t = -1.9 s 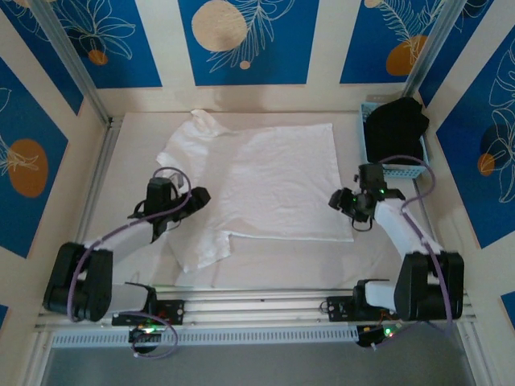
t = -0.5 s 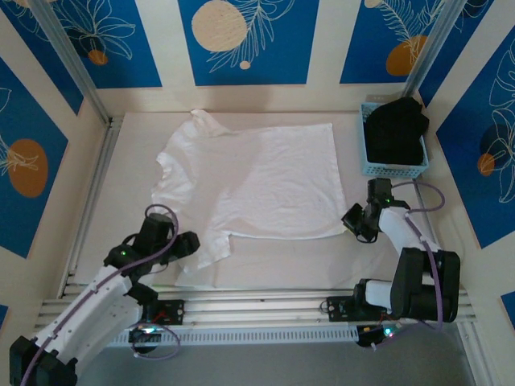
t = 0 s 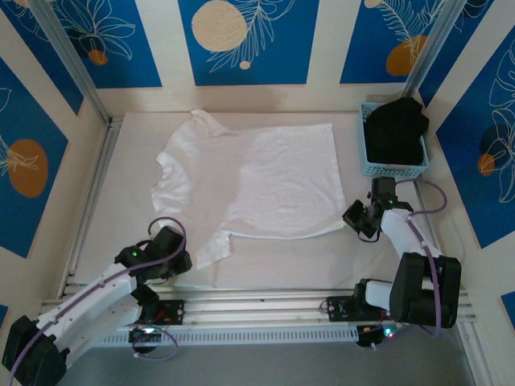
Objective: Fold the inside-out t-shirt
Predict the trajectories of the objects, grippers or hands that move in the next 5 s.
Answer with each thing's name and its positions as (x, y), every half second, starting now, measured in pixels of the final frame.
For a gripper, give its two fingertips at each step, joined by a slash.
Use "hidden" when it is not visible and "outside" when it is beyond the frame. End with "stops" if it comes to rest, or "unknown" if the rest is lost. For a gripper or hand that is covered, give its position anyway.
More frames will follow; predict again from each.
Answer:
white t-shirt: (245, 185) (245, 185) (245, 183) (247, 174) (247, 169) (247, 167) (246, 165) (245, 164) (253, 176) (258, 185) (259, 186)
robot's left gripper: (175, 266)/(186, 262) (182, 266)/(185, 265) (187, 253)/(187, 253) (176, 217)/(176, 217) (175, 194)/(175, 194) (175, 181)/(175, 181) (176, 166)/(179, 164) (171, 184)/(183, 176) (182, 198)/(193, 190) (187, 213)/(200, 206) (179, 221)/(191, 212)
robot's right gripper: (347, 221)/(347, 221) (346, 219)/(346, 219) (352, 215)/(352, 215) (351, 199)/(351, 199) (348, 190)/(348, 190) (346, 181)/(346, 181) (340, 162)/(345, 166) (321, 177)/(329, 181) (329, 193)/(336, 198) (328, 201)/(337, 205) (229, 214)/(239, 203)

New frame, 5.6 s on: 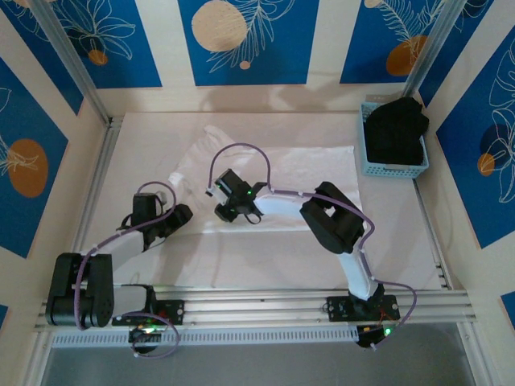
white t-shirt: (259, 187) (259, 187) (259, 187) (259, 187) (259, 187) (259, 187) (259, 187) (259, 187) (259, 190) (256, 201) (254, 207)
robot's left gripper: (178, 222)/(189, 213) (177, 222)/(189, 213) (170, 213)/(183, 204) (189, 187)/(201, 185) (192, 175)/(193, 175) (184, 174)/(194, 173) (195, 176)/(208, 174) (197, 178)/(209, 175) (198, 184)/(211, 179) (197, 217)/(209, 210) (179, 221)/(193, 213)
robot's right gripper: (221, 211)/(225, 207) (247, 169)/(255, 167) (256, 194)/(266, 191) (255, 198)/(265, 195) (261, 197)/(271, 195) (266, 200)/(276, 198) (296, 194)/(311, 196) (305, 196)/(321, 200) (331, 193)/(344, 203) (329, 205)/(338, 218) (332, 208)/(343, 220)

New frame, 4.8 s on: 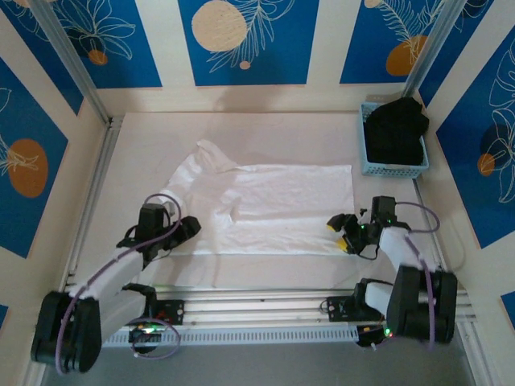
robot's left gripper: (185, 233)/(198, 225) (181, 195)/(195, 188) (183, 193)/(198, 185) (183, 193)/(198, 186) (184, 171)/(199, 164) (190, 145)/(202, 140) (196, 142)/(205, 141) (201, 141)/(203, 141) (196, 133)/(196, 133) (185, 149)/(185, 149) (174, 174)/(174, 174)
robot's right gripper: (328, 226)/(337, 239) (340, 167)/(354, 176) (338, 161)/(352, 166) (344, 167)/(347, 168) (345, 166)/(345, 166) (344, 162)/(344, 162) (343, 162)/(343, 162) (343, 162)/(343, 162) (345, 156)/(345, 156) (350, 160)/(350, 160) (351, 178)/(351, 178)

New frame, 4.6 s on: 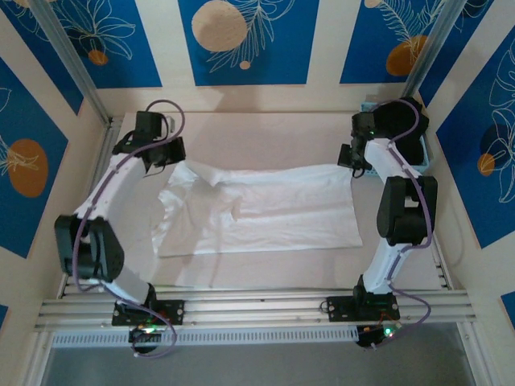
robot's left gripper: (181, 153)/(181, 153) (172, 179)/(172, 179) (175, 208)/(175, 208) (177, 211)/(177, 211) (178, 209)/(178, 209) (178, 209)/(178, 209) (178, 209)/(178, 209) (177, 209)/(177, 209) (177, 209)/(177, 209) (175, 220)/(175, 220) (176, 224)/(177, 224)
robot's right gripper: (350, 163)/(350, 163) (352, 181)/(352, 181) (351, 201)/(355, 202) (257, 205)/(277, 193) (202, 229)/(216, 207) (196, 215)/(209, 196) (208, 207)/(216, 197) (222, 212)/(228, 205) (229, 218)/(229, 218) (229, 228)/(229, 228) (234, 234)/(234, 234)

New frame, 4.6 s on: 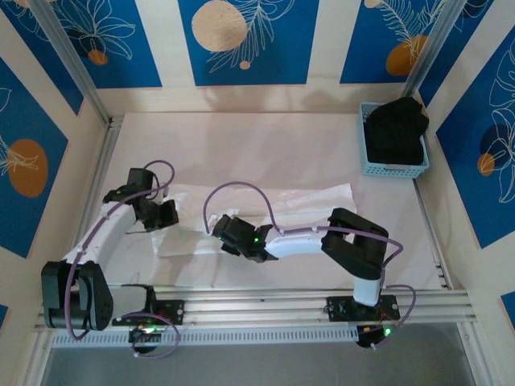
white t-shirt: (255, 220) (255, 220) (255, 221) (255, 221) (256, 222) (256, 222) (257, 222) (258, 221) (247, 217) (217, 210) (188, 203)
robot's left gripper: (175, 221)/(175, 221) (175, 226)/(178, 225) (174, 205)/(186, 199) (184, 194)/(194, 187) (165, 186)/(182, 178) (161, 216)/(184, 206) (176, 217)/(192, 212) (195, 217)/(196, 217) (183, 209)/(183, 209) (140, 175)/(140, 175) (137, 168)/(137, 168)
robot's right gripper: (230, 230)/(230, 230) (235, 237)/(235, 237) (231, 244)/(235, 234) (230, 224)/(234, 221) (232, 228)/(245, 220) (230, 227)/(246, 216) (230, 228)/(247, 217) (231, 228)/(247, 218) (241, 219)/(259, 210) (264, 206)/(283, 201) (269, 201)/(287, 197)

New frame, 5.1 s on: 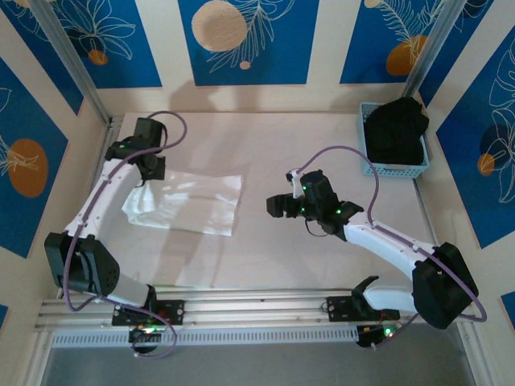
white t-shirt: (182, 202) (186, 203) (191, 204) (195, 204) stops
robot's left gripper: (146, 170)/(146, 170) (215, 191)/(225, 194) (189, 190)/(208, 189) (188, 218)/(203, 214) (205, 218)/(219, 214) (228, 215)/(240, 214) (196, 205)/(211, 203) (187, 214)/(203, 211) (188, 216)/(203, 213) (206, 218)/(220, 217) (217, 215)/(222, 215)
robot's right gripper: (269, 201)/(288, 197) (274, 202)/(293, 199) (259, 204)/(277, 201) (217, 197)/(232, 191) (224, 190)/(231, 188) (241, 178)/(247, 179) (225, 189)/(237, 188) (213, 193)/(223, 192) (226, 175)/(227, 175) (230, 171)/(234, 173) (227, 178)/(235, 180)

